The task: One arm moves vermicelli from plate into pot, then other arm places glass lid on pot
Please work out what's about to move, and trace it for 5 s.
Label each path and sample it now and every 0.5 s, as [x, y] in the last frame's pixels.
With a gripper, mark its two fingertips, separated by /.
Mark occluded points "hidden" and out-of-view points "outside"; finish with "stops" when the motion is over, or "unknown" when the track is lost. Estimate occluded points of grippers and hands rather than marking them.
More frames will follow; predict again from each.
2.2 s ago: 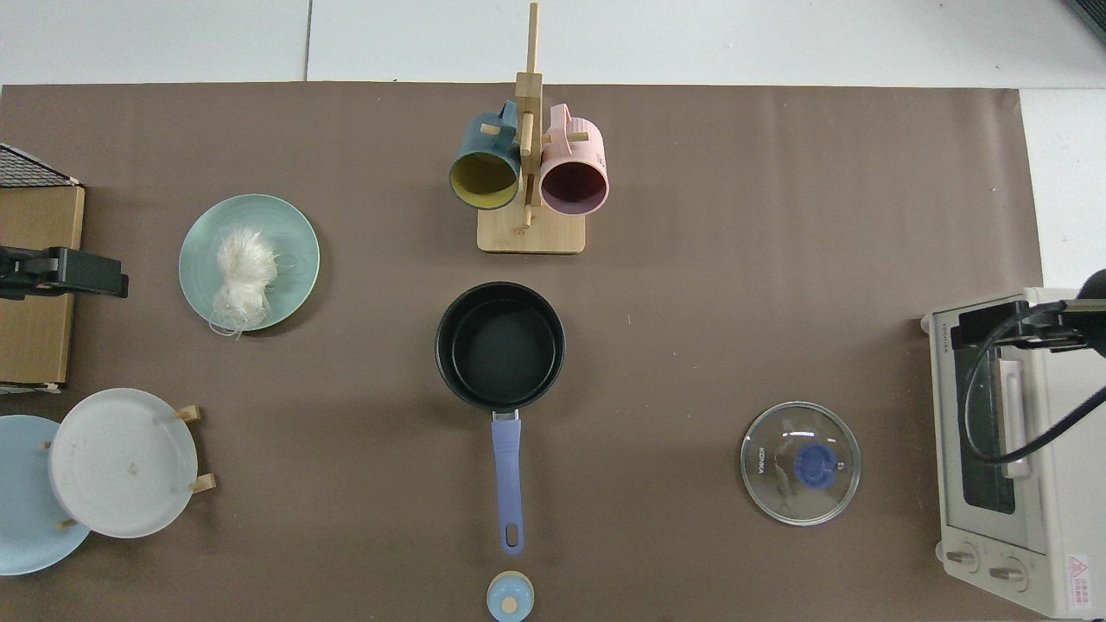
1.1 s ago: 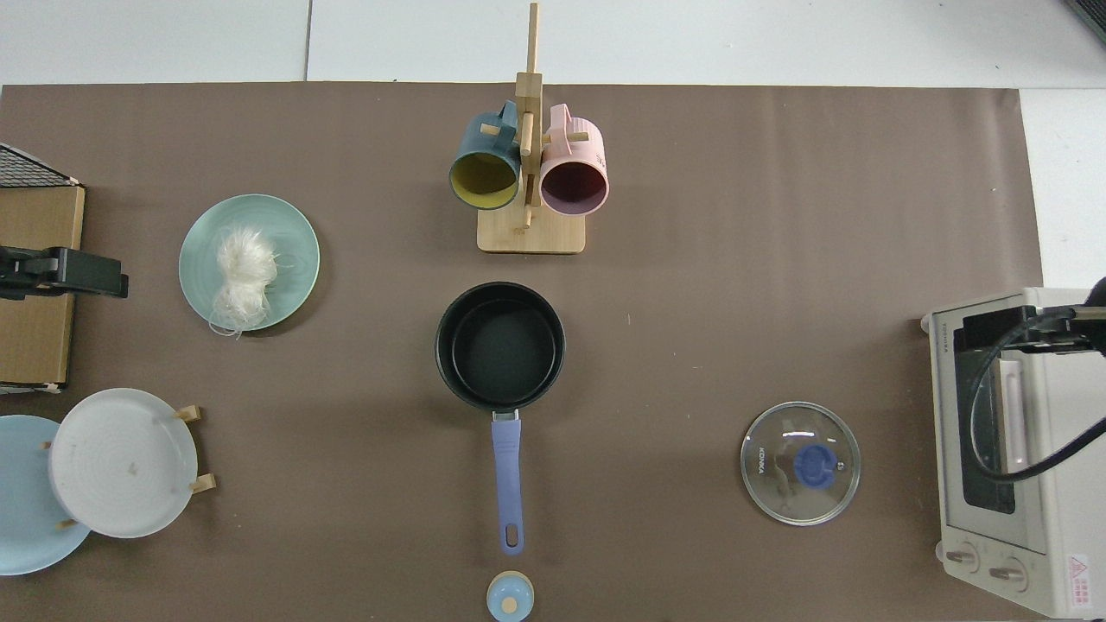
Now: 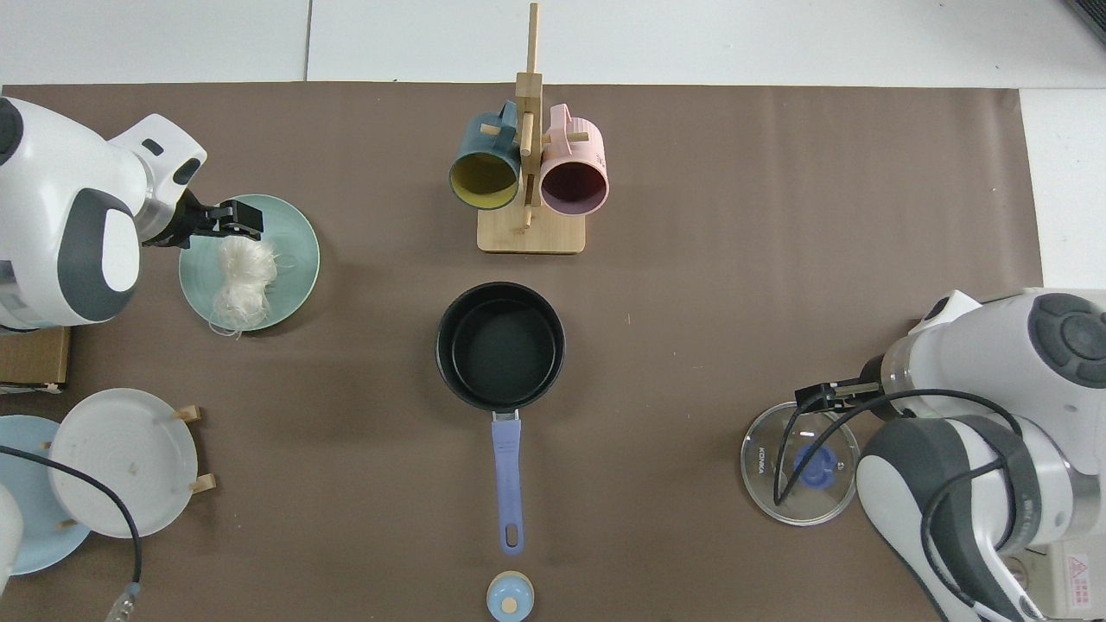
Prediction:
white vermicelli bundle: [244, 278] [244, 279] [243, 274] [261, 260] [396, 302] [493, 354] [498, 354] [501, 347] [501, 342] [501, 342] hidden
glass lid with blue knob: [800, 463] [800, 463] [800, 463] [800, 463] [802, 463] [805, 457] [825, 411] [819, 376] [728, 368] [595, 360] [512, 351]
robot's left gripper: [255, 233]/[189, 241] [287, 270]/[226, 275] [276, 267]/[244, 270] [270, 243]/[241, 246] [433, 288]/[401, 294] [515, 331]/[486, 336] [521, 332]/[495, 337] [519, 319]/[458, 328] [376, 263]/[294, 272] [171, 289]/[76, 289] [167, 295]/[76, 295]
robot's right gripper: [876, 400]/[808, 406] [857, 429]/[794, 435] [847, 451]/[786, 457] [845, 467]/[784, 473] [836, 469]/[788, 473] [822, 466]/[794, 468] [852, 417]/[820, 420] [846, 375]/[812, 378] [764, 377]/[729, 377] [614, 375]/[580, 369] [519, 359]/[487, 350]

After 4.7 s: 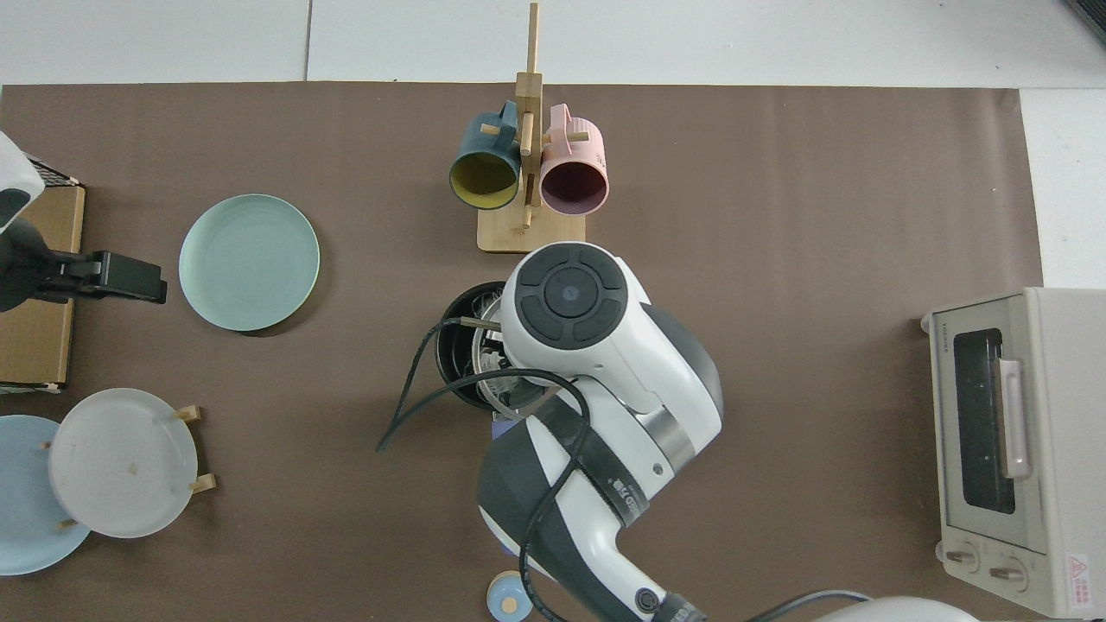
glass lid with blue knob: [543, 352] [489, 349] [502, 342] [502, 340] [498, 339] [497, 339] [493, 341] [491, 342] [494, 341] stops
robot's right gripper: [560, 363]/[527, 355] [502, 358]/[471, 348] [518, 342]/[488, 331] [517, 349]/[489, 336] [511, 354]/[484, 341] [512, 354]/[484, 341] [510, 354]/[482, 341] [504, 349]/[476, 336] [508, 348]/[480, 335] [515, 348]/[488, 333] [521, 352]/[483, 333]

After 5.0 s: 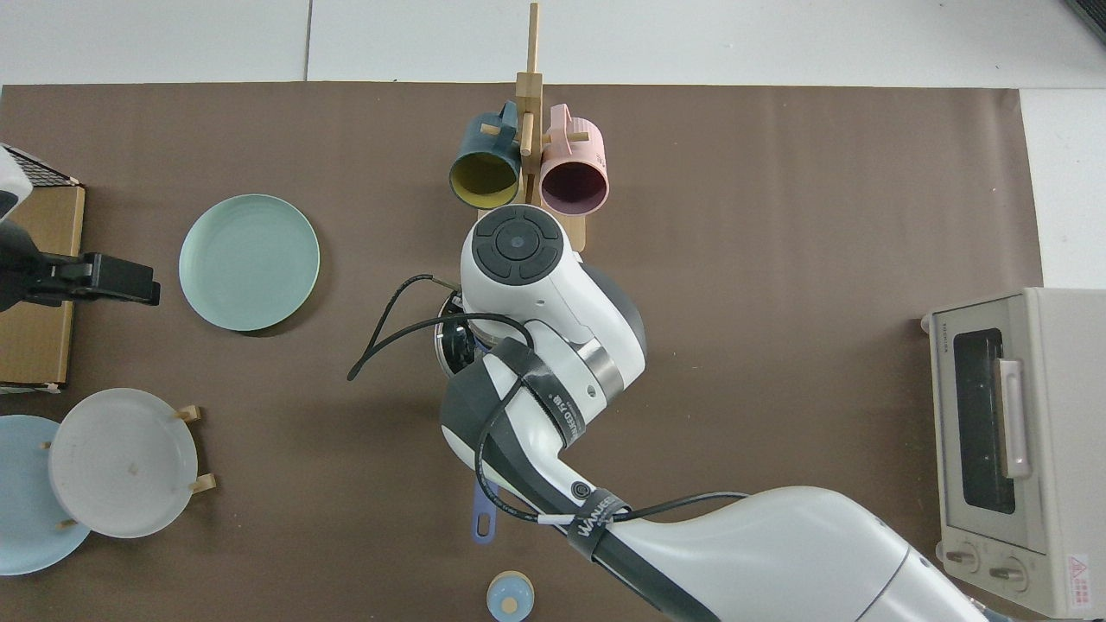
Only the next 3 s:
robot's left gripper: [153, 295]/[61, 297] [156, 295]/[65, 296] [156, 295]/[65, 296] [151, 293]/[59, 295] [136, 294]/[41, 296] stops
robot's right gripper: [524, 354]/[481, 332] [534, 352]/[470, 319] [608, 328]/[529, 303] [796, 305]/[711, 295] [987, 274]/[900, 269] [1078, 299]/[983, 288] [1097, 320]/[1001, 306]

